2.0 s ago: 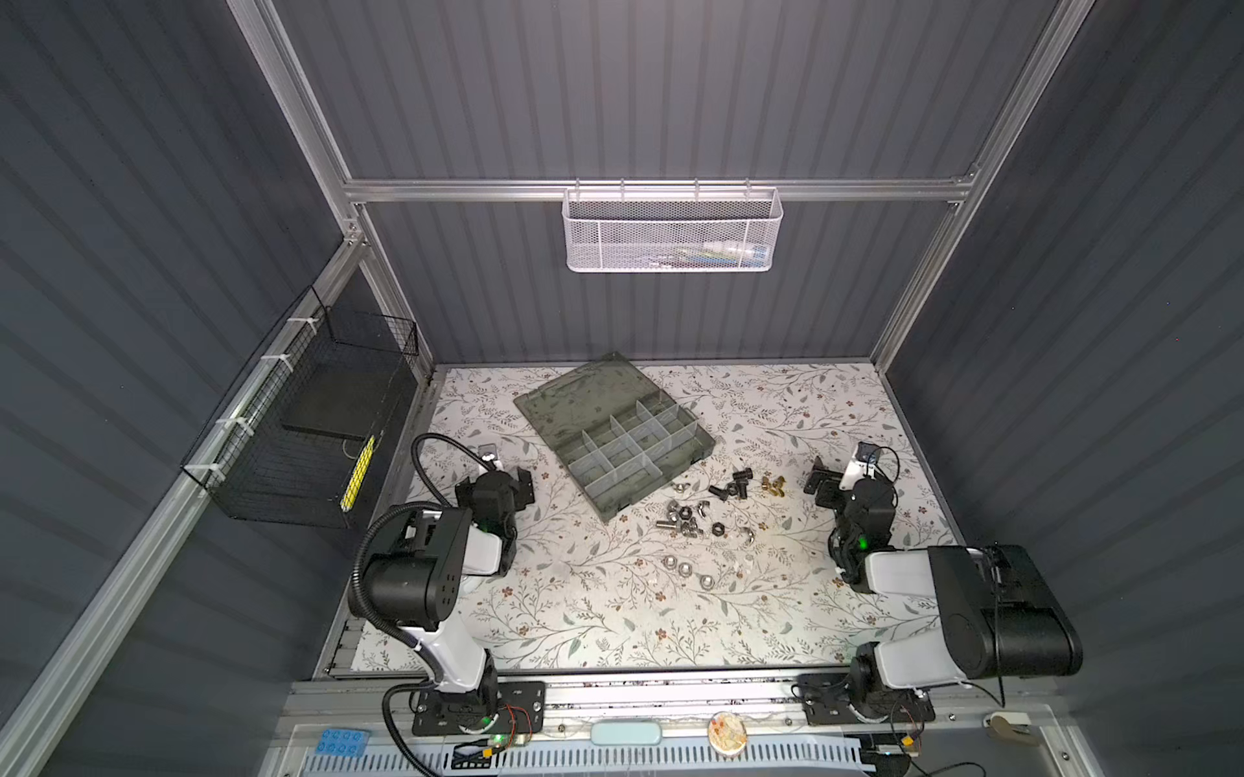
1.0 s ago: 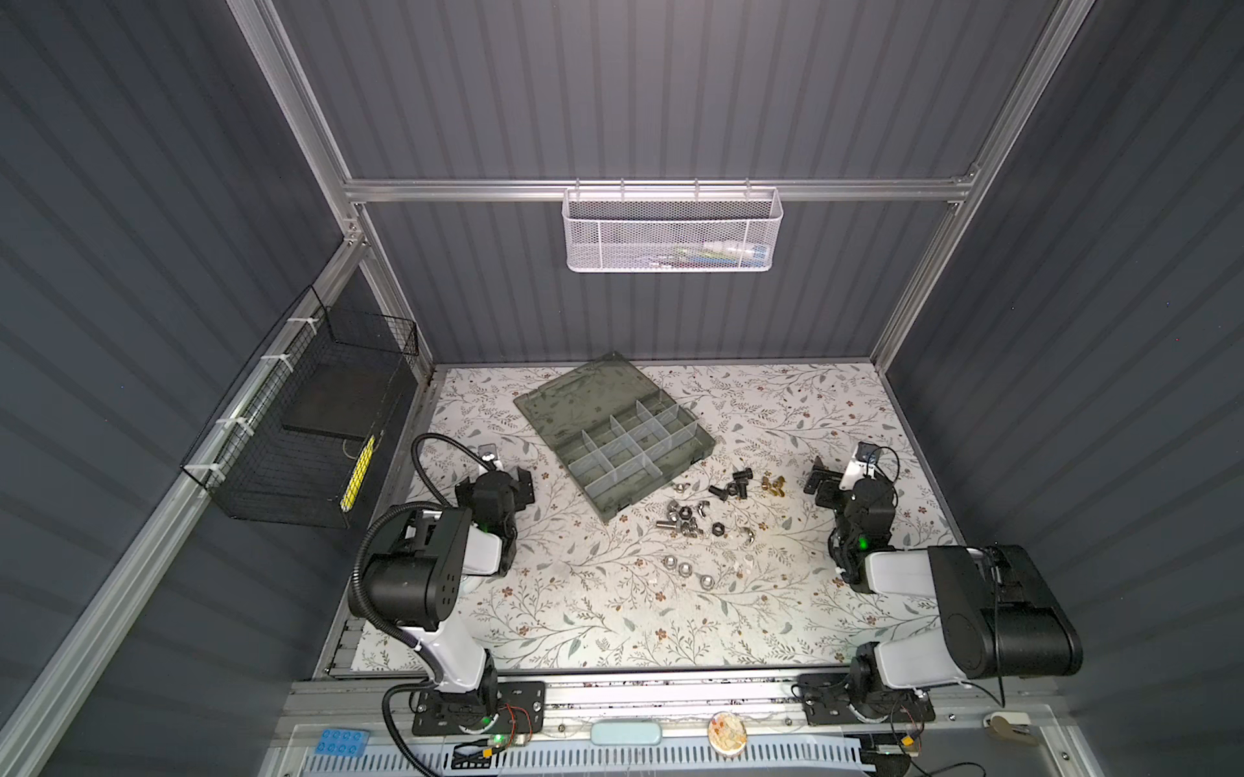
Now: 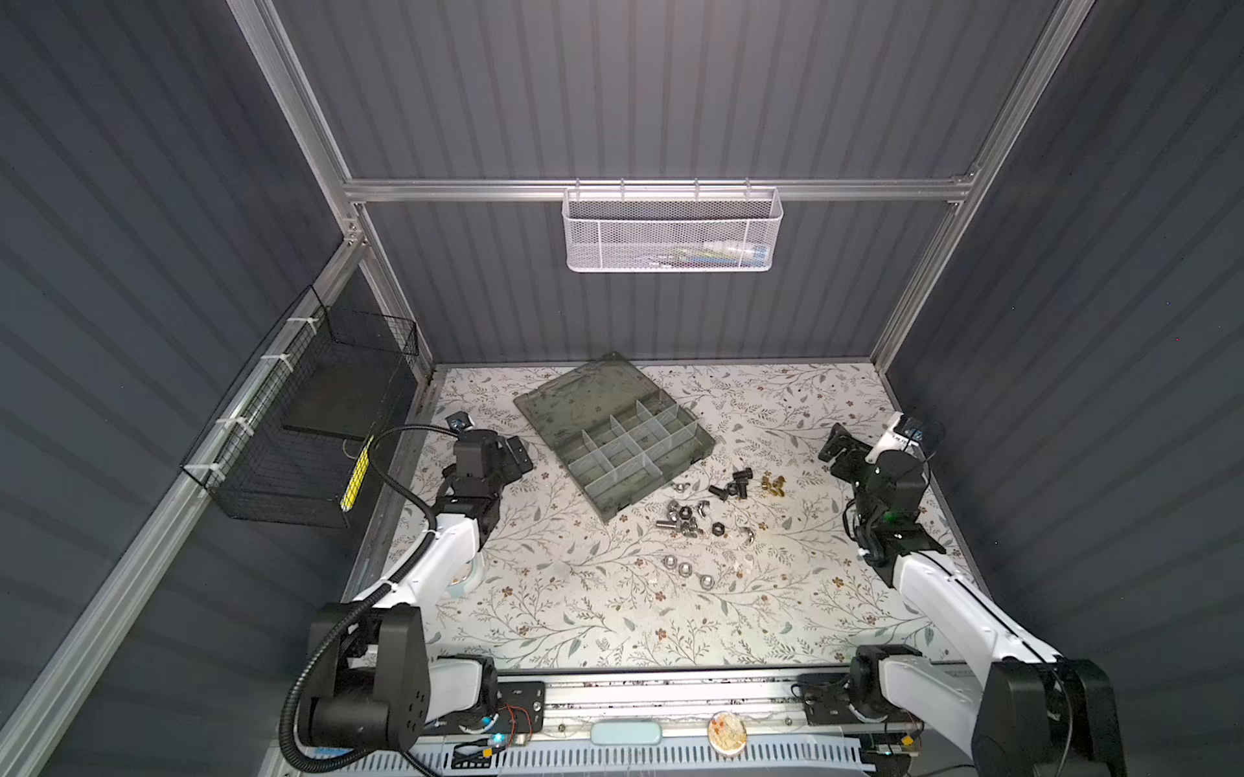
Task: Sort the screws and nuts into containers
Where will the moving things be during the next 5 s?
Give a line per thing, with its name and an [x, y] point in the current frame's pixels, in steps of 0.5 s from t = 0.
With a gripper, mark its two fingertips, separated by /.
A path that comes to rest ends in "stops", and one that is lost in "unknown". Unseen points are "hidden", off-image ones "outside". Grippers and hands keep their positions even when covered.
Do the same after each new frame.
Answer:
brass wing nut: [777, 486] [777, 486] [777, 486] [777, 486] [777, 486] [777, 486] [777, 486] [777, 486] [776, 486] [770, 482] [731, 455]
left gripper: [511, 439]/[531, 466] [612, 453]/[612, 484] [706, 463]/[696, 494] [709, 471]/[697, 504] [707, 478]/[694, 511] [707, 479]/[693, 512] [706, 480]/[692, 513] [704, 479]/[691, 513] [702, 478]/[690, 513] [688, 472]/[680, 505] [659, 466]/[653, 495]
right gripper: [820, 456]/[838, 425] [789, 478]/[801, 451] [766, 488]/[776, 461] [773, 490]/[780, 461] [775, 485]/[781, 458] [772, 484]/[778, 457] [769, 482]/[775, 457] [767, 483]/[771, 460] [766, 484]/[768, 464] [766, 480]/[768, 466] [727, 456]/[729, 443]

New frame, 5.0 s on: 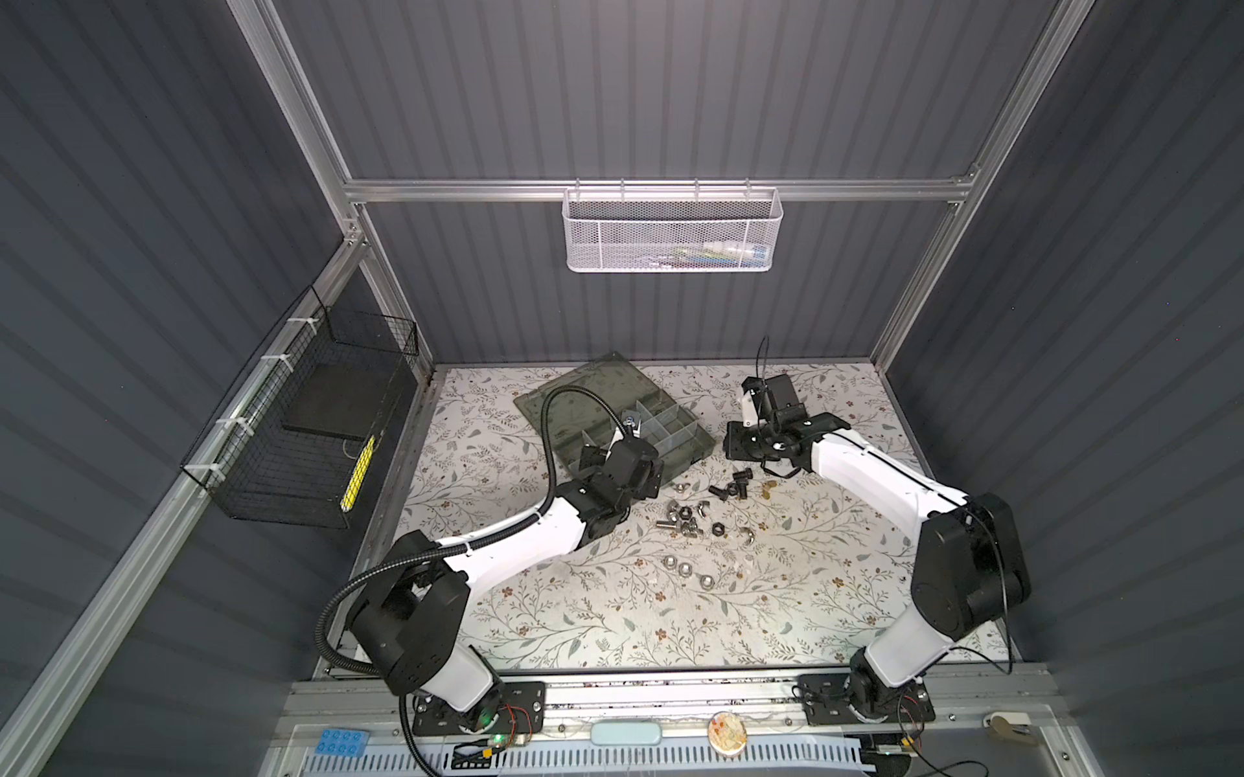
brass wing nut: [731, 455] [695, 436] [680, 425] hidden hidden hidden hidden hidden hidden hidden hidden
left gripper: [659, 466]/[653, 495] [648, 462]/[643, 492] [644, 458]/[642, 490] [645, 458]/[643, 491] [649, 453]/[647, 488] [673, 457]/[669, 491] [695, 464]/[687, 496] [699, 466]/[691, 497] [698, 466]/[690, 497] [696, 466]/[688, 497] [687, 463]/[681, 496]
right gripper: [727, 456]/[729, 443] [693, 438]/[693, 425] [678, 429]/[678, 415] [670, 424]/[671, 403] [678, 408]/[681, 380] [726, 453]/[733, 425] [755, 482]/[765, 456] [758, 485]/[767, 464] [760, 484]/[764, 471] [762, 477]/[766, 465] [747, 434]/[752, 424]

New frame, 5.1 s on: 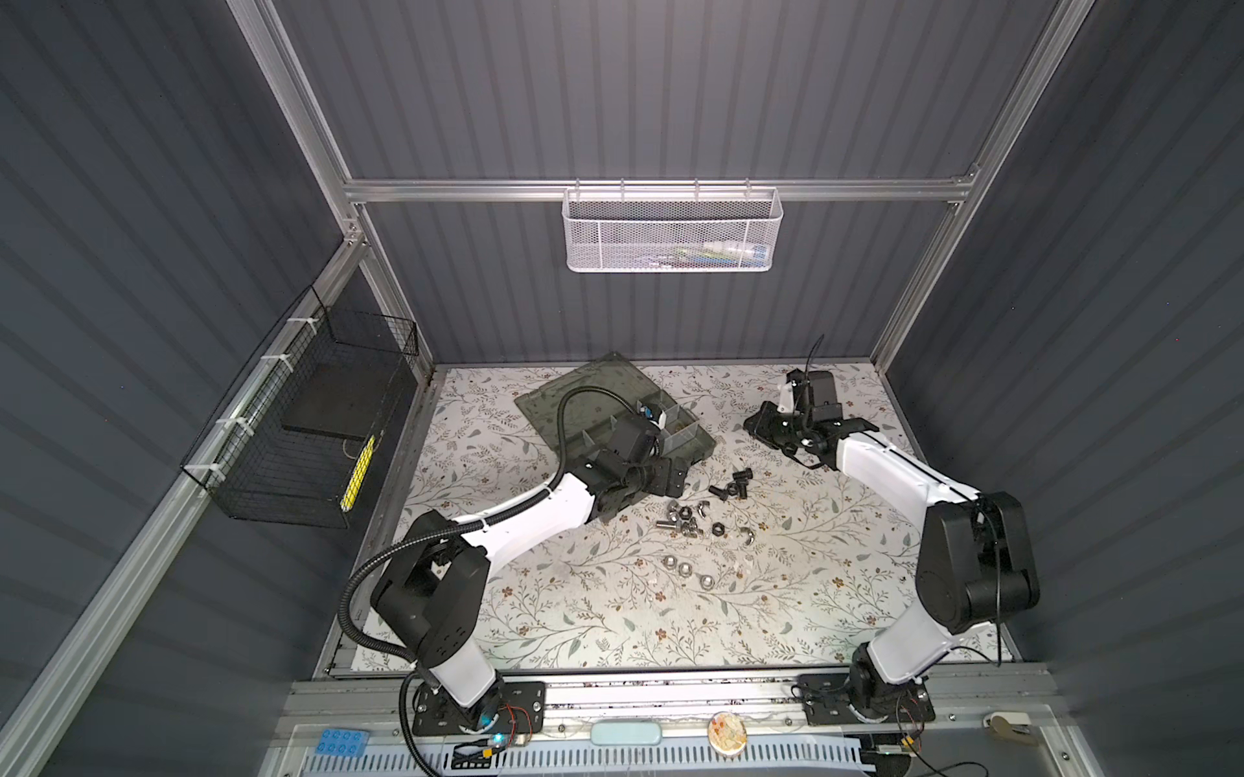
black bolt: [743, 488] [743, 488] [743, 488] [743, 488] [743, 488] [743, 488] [743, 488] [743, 487] [745, 484] [746, 482] [717, 449]
left gripper: [686, 462]/[680, 495] [655, 442]/[651, 475] [647, 451]/[645, 484] [646, 454]/[644, 488] [647, 454]/[645, 488] [649, 453]/[647, 488] [670, 467]/[663, 501] [686, 478]/[676, 511] [686, 476]/[676, 509] [686, 474]/[676, 507] [678, 468]/[673, 501]
right gripper: [744, 427]/[750, 418] [704, 413]/[710, 404] [676, 408]/[682, 399] [671, 416]/[677, 405] [680, 415]/[688, 398] [688, 414]/[700, 390] [715, 460]/[722, 437] [737, 496]/[741, 474] [740, 491]/[744, 474] [743, 486]/[746, 474] [713, 451]/[717, 439]

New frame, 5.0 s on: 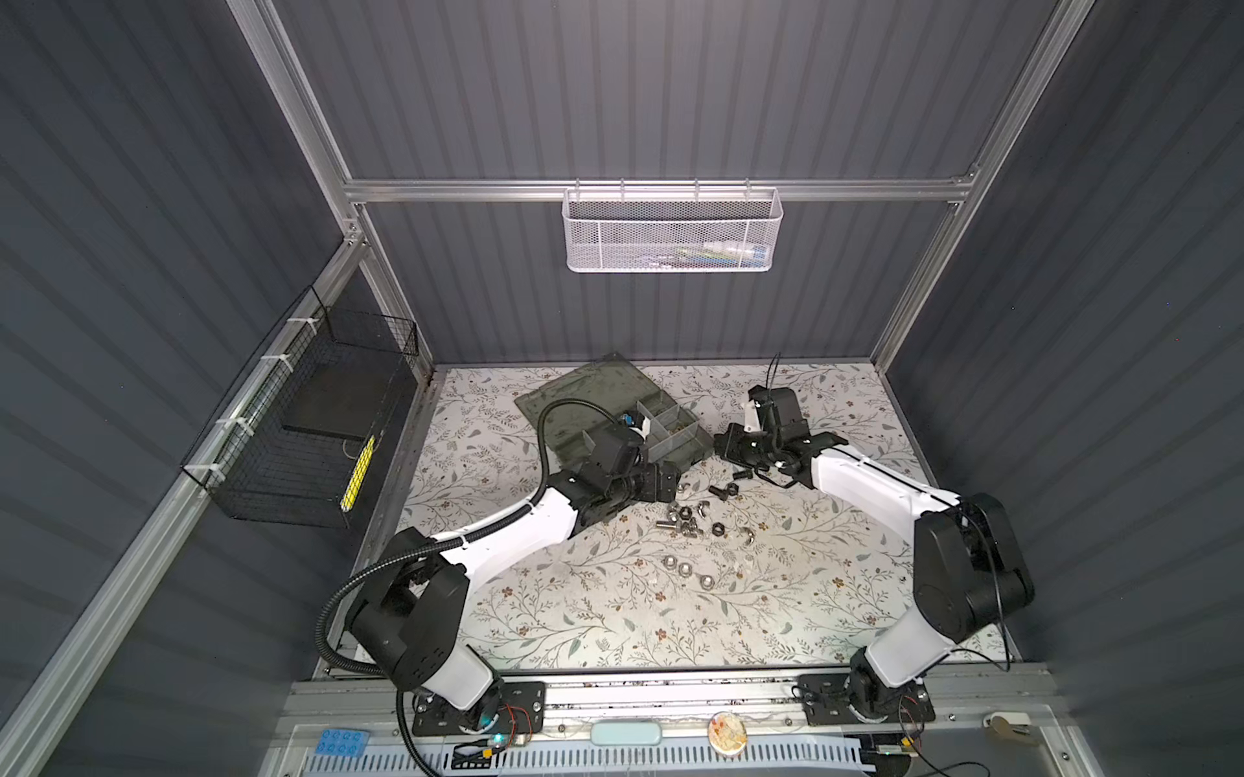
black bolt: [717, 449] [694, 445] [686, 445] [680, 445] stops
black bolt: [743, 474] [743, 474] [743, 474] [743, 474] [743, 474] [743, 474] [743, 474] [743, 474] [742, 472] [735, 465] [718, 442]
right gripper: [713, 451]/[717, 439] [690, 447]/[694, 435] [684, 447]/[687, 435] [678, 445]/[686, 427] [695, 440]/[708, 417] [733, 468]/[744, 443] [737, 478]/[746, 455] [739, 476]/[744, 462] [741, 474]/[744, 462] [737, 467]/[741, 455] [720, 444]/[726, 433]

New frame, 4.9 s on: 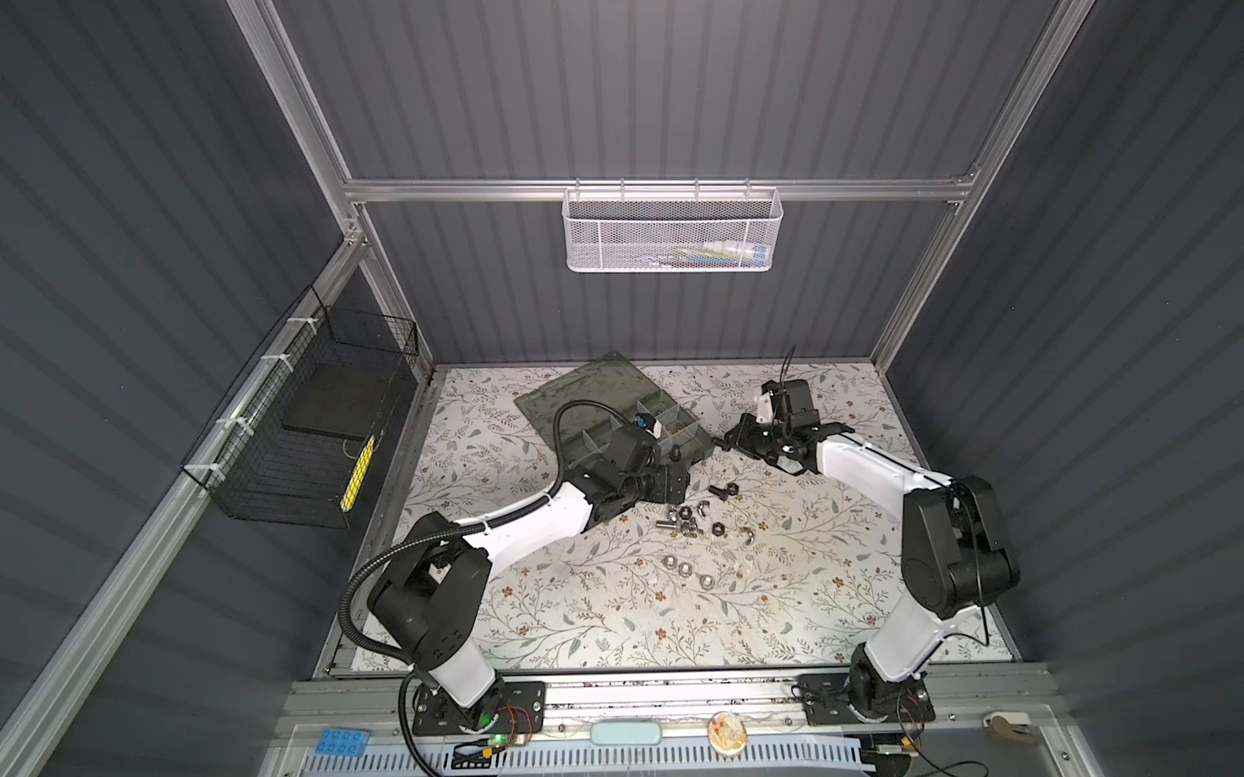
black bolt: [721, 443] [697, 440] [688, 443] stops
left gripper: [688, 470]/[682, 503] [680, 473]/[674, 506] [676, 476]/[673, 509] [676, 476]/[673, 509] [677, 476]/[673, 509] [677, 481]/[671, 512] [673, 490]/[669, 521] [669, 498]/[665, 529] stops
right gripper: [723, 445]/[729, 433] [700, 440]/[705, 428] [692, 441]/[698, 428] [690, 438]/[702, 414] [695, 420]/[709, 399] [706, 454]/[716, 429] [706, 481]/[713, 455] [706, 501]/[711, 474] stops

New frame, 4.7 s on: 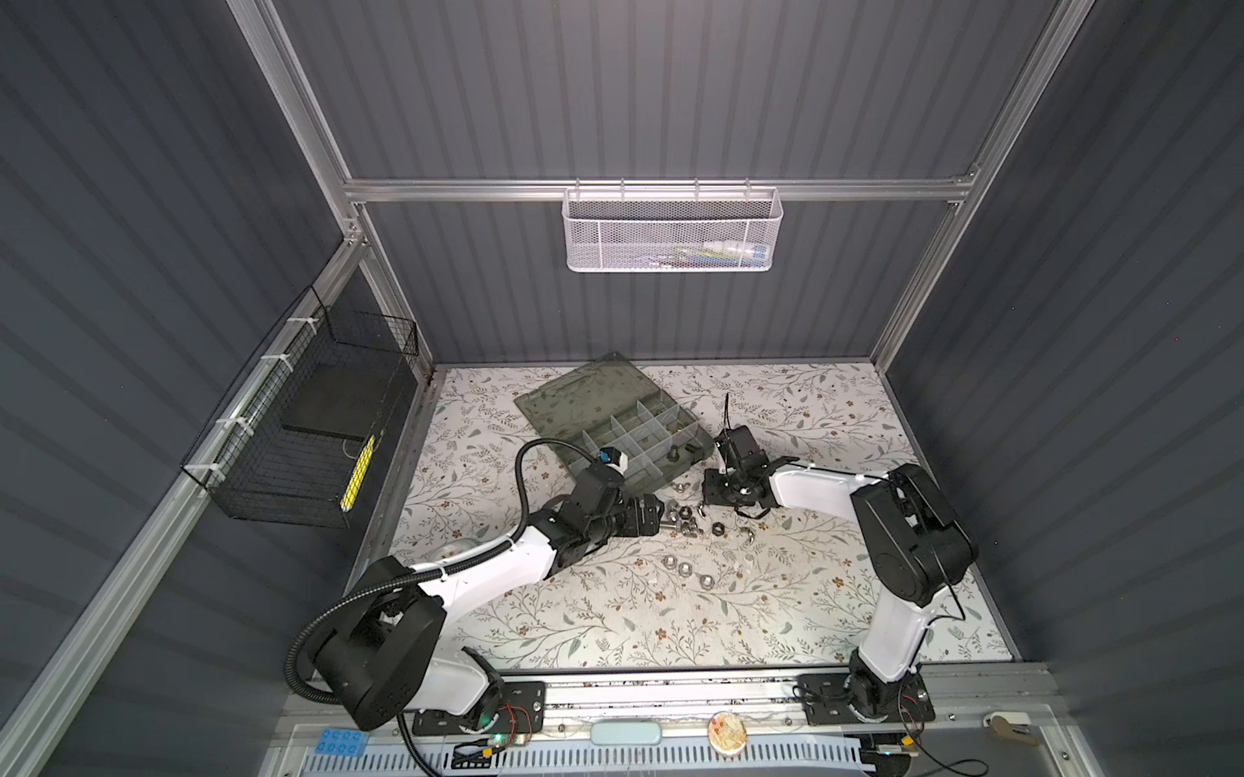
black bolt: [709, 493] [716, 488] [719, 480] [708, 459] [698, 443] [690, 444] [682, 445] stops
left gripper: [661, 501]/[657, 534] [660, 501]/[657, 534] [658, 500]/[656, 533] [655, 497]/[653, 530] [653, 493]/[651, 526] [651, 492]/[649, 526] [649, 491]/[647, 526] [653, 490]/[649, 524] [667, 496]/[661, 529] [684, 515]/[679, 546] [686, 514]/[680, 544]
right gripper: [704, 497]/[706, 482] [710, 491]/[712, 477] [713, 481]/[716, 470] [704, 460]/[707, 448] [694, 443]/[698, 431] [686, 444]/[691, 431] [678, 445]/[684, 431] [673, 432]/[685, 409] [700, 449]/[708, 427] [731, 500]/[725, 470] [730, 501]/[724, 472]

